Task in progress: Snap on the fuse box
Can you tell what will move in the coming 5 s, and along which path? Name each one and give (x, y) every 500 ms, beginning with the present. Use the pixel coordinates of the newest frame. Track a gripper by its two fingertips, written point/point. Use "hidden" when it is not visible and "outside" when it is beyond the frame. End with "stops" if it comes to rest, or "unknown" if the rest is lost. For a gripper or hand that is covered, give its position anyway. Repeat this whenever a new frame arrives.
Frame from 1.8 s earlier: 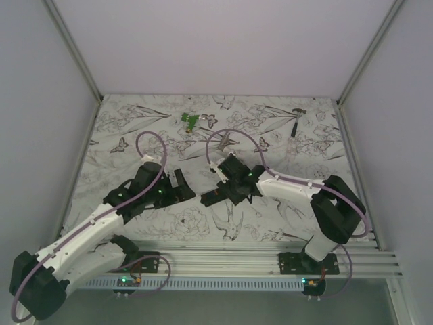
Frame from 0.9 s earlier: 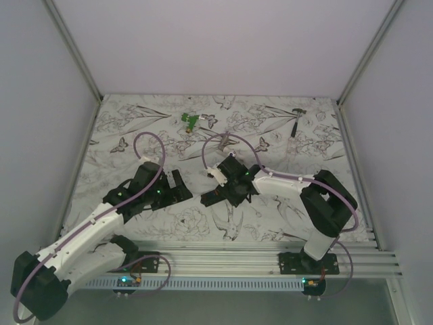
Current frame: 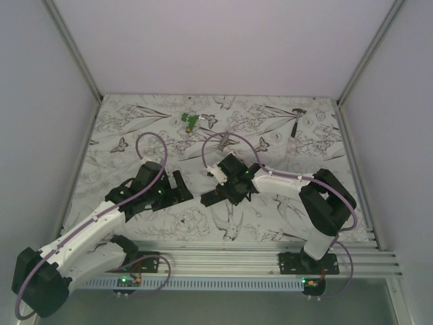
robot's left gripper: (171, 203)/(192, 196) (171, 203)/(192, 196) (171, 203)/(192, 196) (171, 203)/(192, 196) (174, 204)/(194, 197) (187, 195)/(205, 192) (205, 182)/(219, 183) (224, 178)/(232, 180) (229, 177)/(232, 178) (230, 176)/(230, 176) (221, 175)/(221, 175)
robot's right gripper: (231, 203)/(235, 198) (232, 203)/(236, 198) (233, 204)/(237, 199) (233, 204)/(237, 199) (233, 203)/(236, 199) (230, 188)/(234, 187) (230, 176)/(233, 176) (232, 174)/(235, 174) (231, 172)/(234, 173) (230, 172)/(234, 173) (229, 171)/(236, 166)

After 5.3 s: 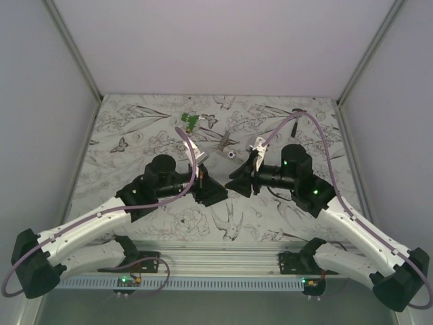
robot's left gripper: (224, 188)/(225, 189) (224, 194)/(225, 194) (226, 196)/(226, 196) (223, 189)/(225, 193) (198, 182)/(206, 183) (195, 195)/(205, 193) (199, 196)/(206, 194) stops
robot's right gripper: (226, 185)/(229, 176) (227, 194)/(228, 187) (226, 195)/(226, 192) (227, 190)/(227, 190) (232, 177)/(232, 177) (229, 184)/(229, 184) (225, 189)/(225, 189) stops

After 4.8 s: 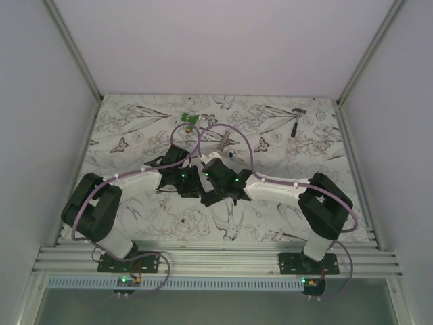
black fuse box: (214, 196) (214, 196) (214, 196) (214, 197) (214, 197) (214, 197) (215, 199) (217, 203) (219, 207) stops
robot's right gripper: (223, 188)/(223, 188) (222, 187)/(222, 187) (223, 189)/(224, 189) (224, 191)/(225, 191) (224, 191)/(225, 191) (225, 192)/(225, 191) (227, 194)/(227, 194) (226, 196)/(228, 195) (227, 201)/(230, 199) stops

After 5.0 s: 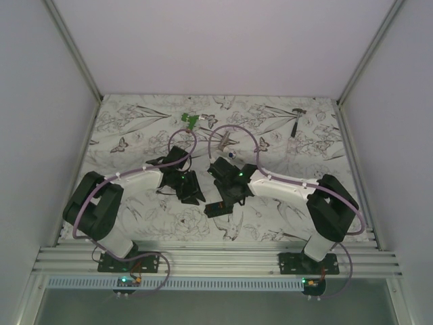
black fuse box: (219, 209) (219, 209) (219, 209) (219, 210) (219, 211) (219, 211) (220, 212) (221, 212) (222, 214) stops
robot's left gripper: (199, 203)/(205, 200) (200, 204)/(206, 201) (200, 205)/(206, 202) (200, 205)/(206, 202) (202, 206)/(208, 204) (203, 208)/(209, 205) (203, 210)/(209, 207) (205, 214)/(211, 211) (208, 214)/(214, 212) stops

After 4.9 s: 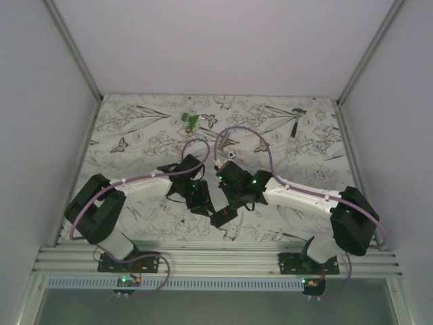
black fuse box: (223, 217) (224, 217) (224, 217) (224, 216) (225, 216) (225, 215) (223, 213) (221, 210) (218, 208) stops
robot's left gripper: (209, 215)/(215, 212) (211, 219)/(218, 216) (211, 223)/(219, 220) (211, 223)/(218, 221) (213, 223)/(219, 221) (213, 223)/(218, 221) (213, 221)/(219, 219) (209, 215)/(213, 213) (204, 214)/(210, 211) (200, 213)/(209, 210) (200, 213)/(209, 209)

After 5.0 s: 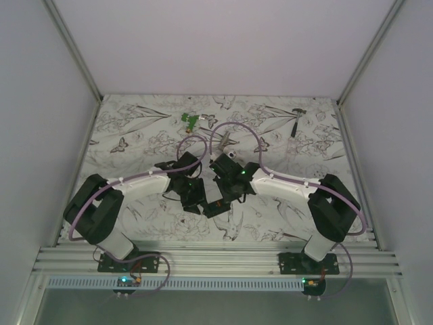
black fuse box: (217, 208) (218, 208) (218, 207) (218, 207) (217, 207) (216, 205) (214, 197) stops
robot's left gripper: (200, 213)/(209, 209) (203, 213)/(209, 211) (204, 214)/(210, 211) (204, 214)/(210, 211) (204, 214)/(210, 211) (203, 213)/(210, 210) (191, 200)/(205, 196) (194, 213)/(206, 211) (193, 202)/(204, 199) (188, 199)/(201, 196) (204, 202)/(215, 197)
robot's right gripper: (226, 200)/(227, 199) (227, 199)/(227, 199) (226, 199)/(226, 199) (227, 198)/(227, 198) (226, 199)/(226, 199) (225, 198)/(225, 197) (229, 191)/(234, 188) (223, 182)/(226, 181) (225, 201)/(227, 199) (224, 198)/(228, 196) (216, 194)/(222, 193)

